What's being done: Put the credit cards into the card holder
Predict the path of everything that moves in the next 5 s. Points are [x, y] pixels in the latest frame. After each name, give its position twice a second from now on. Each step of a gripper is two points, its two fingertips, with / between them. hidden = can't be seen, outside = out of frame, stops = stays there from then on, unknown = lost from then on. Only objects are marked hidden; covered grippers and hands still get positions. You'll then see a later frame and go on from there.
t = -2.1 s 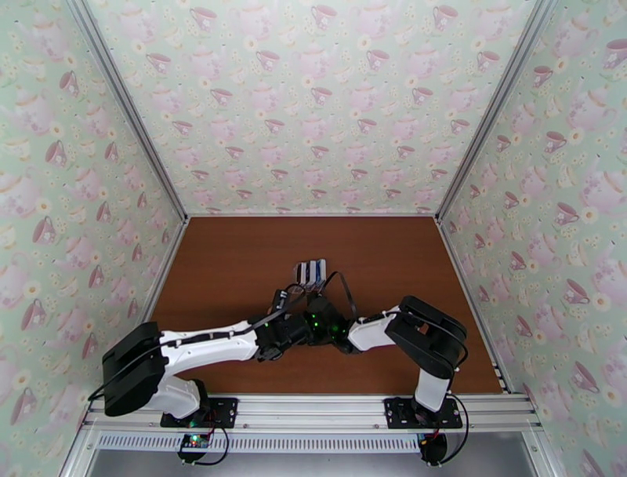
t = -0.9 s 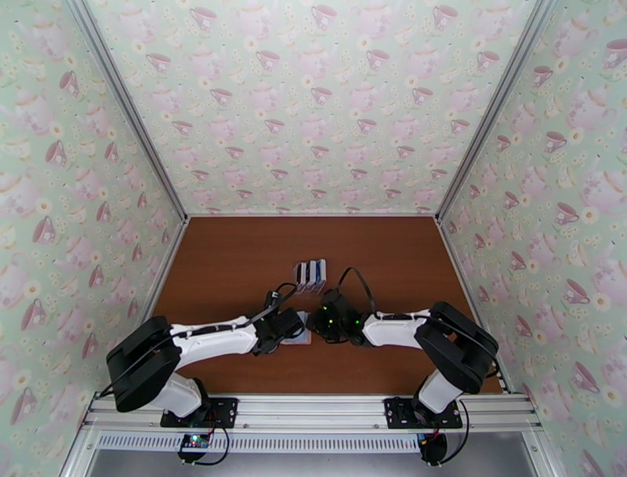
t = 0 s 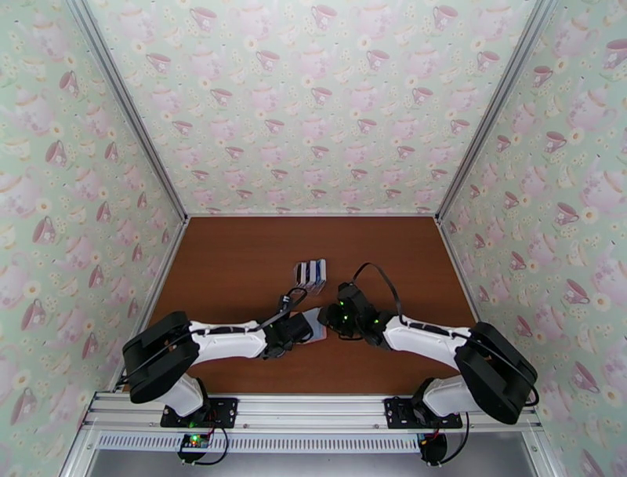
left gripper: [310, 336]/[309, 330] [310, 336]/[309, 330] [308, 334]/[307, 328] [305, 329]/[304, 323] [304, 326]/[302, 319] [301, 325]/[299, 317] [298, 329]/[298, 318] [299, 340]/[302, 325] [300, 345]/[303, 329] [300, 349]/[304, 333] [302, 351]/[306, 335]
right gripper: [318, 320]/[319, 314] [312, 315]/[313, 309] [312, 313]/[313, 307] [310, 317]/[311, 312] [309, 321]/[310, 315] [308, 318]/[309, 312] [309, 315]/[310, 308] [310, 317]/[311, 311] [309, 317]/[310, 311] stops

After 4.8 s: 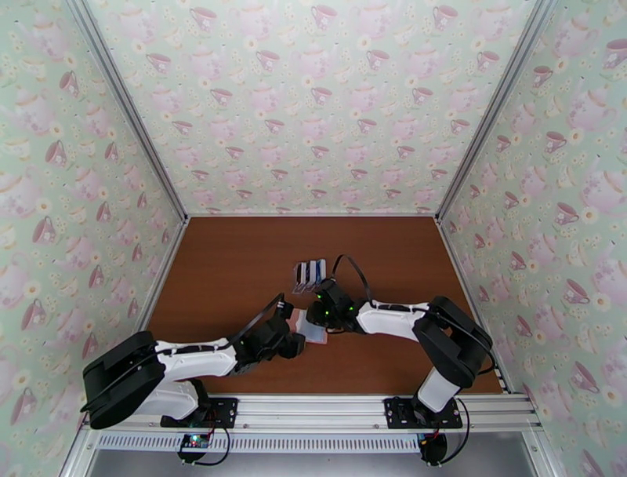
left gripper: [301, 351]/[305, 336] [304, 350]/[308, 335] [306, 350]/[310, 336] [302, 349]/[305, 335] [300, 347]/[303, 333] [298, 345]/[302, 331] [296, 343]/[300, 327] [291, 337]/[297, 318] stops
right gripper: [307, 318]/[308, 311] [303, 320]/[304, 313] [300, 320]/[301, 313] [297, 319]/[299, 312] [298, 319]/[299, 311] [299, 322]/[300, 312] [297, 323]/[299, 310] [295, 321]/[298, 307] [295, 319]/[297, 305] stops

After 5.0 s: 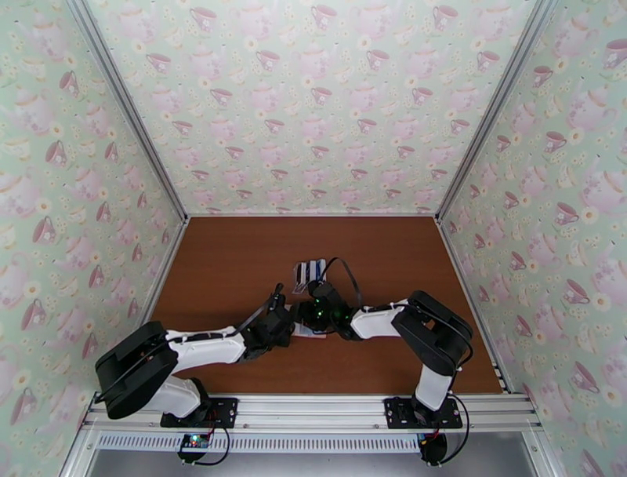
left gripper: [290, 335]/[294, 317] [288, 327]/[293, 306] [286, 315]/[288, 303] [289, 298]/[290, 286] [293, 282]/[292, 269] stops
right gripper: [291, 318]/[294, 305] [290, 310]/[293, 294] [294, 303]/[298, 284] [306, 289]/[308, 272] [317, 274]/[317, 260] [316, 273]/[316, 261] [313, 273]/[315, 262] [315, 274]/[316, 264] [316, 275]/[317, 265] [319, 274]/[319, 265] [322, 274]/[320, 264]

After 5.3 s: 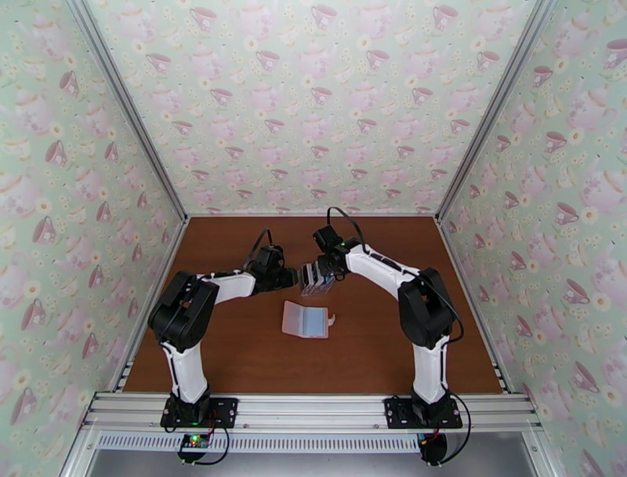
blue credit card: [326, 272] [326, 271] [326, 271] [325, 271] [324, 271] [324, 269] [324, 267] [320, 287] [313, 307] [309, 312] [308, 314]
left gripper: [297, 282]/[296, 270] [297, 282]/[296, 270] [297, 282]/[296, 270] [296, 282]/[295, 270] [296, 282]/[295, 270] [295, 278]/[293, 267] [293, 275]/[292, 263] [297, 290]/[296, 279] [296, 310]/[295, 300] [290, 320]/[290, 310] [286, 326]/[286, 317]
right gripper: [323, 274]/[321, 264] [323, 273]/[321, 263] [322, 272]/[321, 262] [321, 272]/[320, 262] [319, 272]/[319, 262] [321, 271]/[321, 262] [323, 269]/[323, 261] [321, 291]/[322, 283] [316, 311]/[317, 305] [313, 316]/[314, 310] [312, 318]/[312, 312]

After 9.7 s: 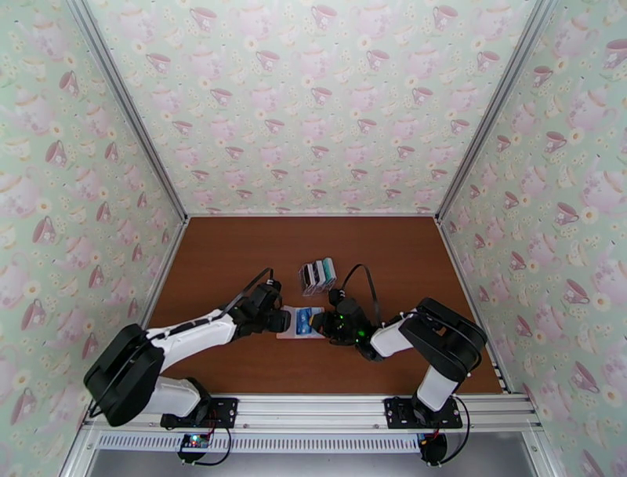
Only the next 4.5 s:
right gripper: [310, 324]/[311, 319] [310, 324]/[311, 319] [310, 324]/[311, 319] [310, 324]/[311, 319] [309, 323]/[310, 318] [307, 322]/[308, 317] [305, 322]/[307, 316] [302, 323]/[304, 314] [300, 324]/[302, 312] [296, 325]/[298, 313]

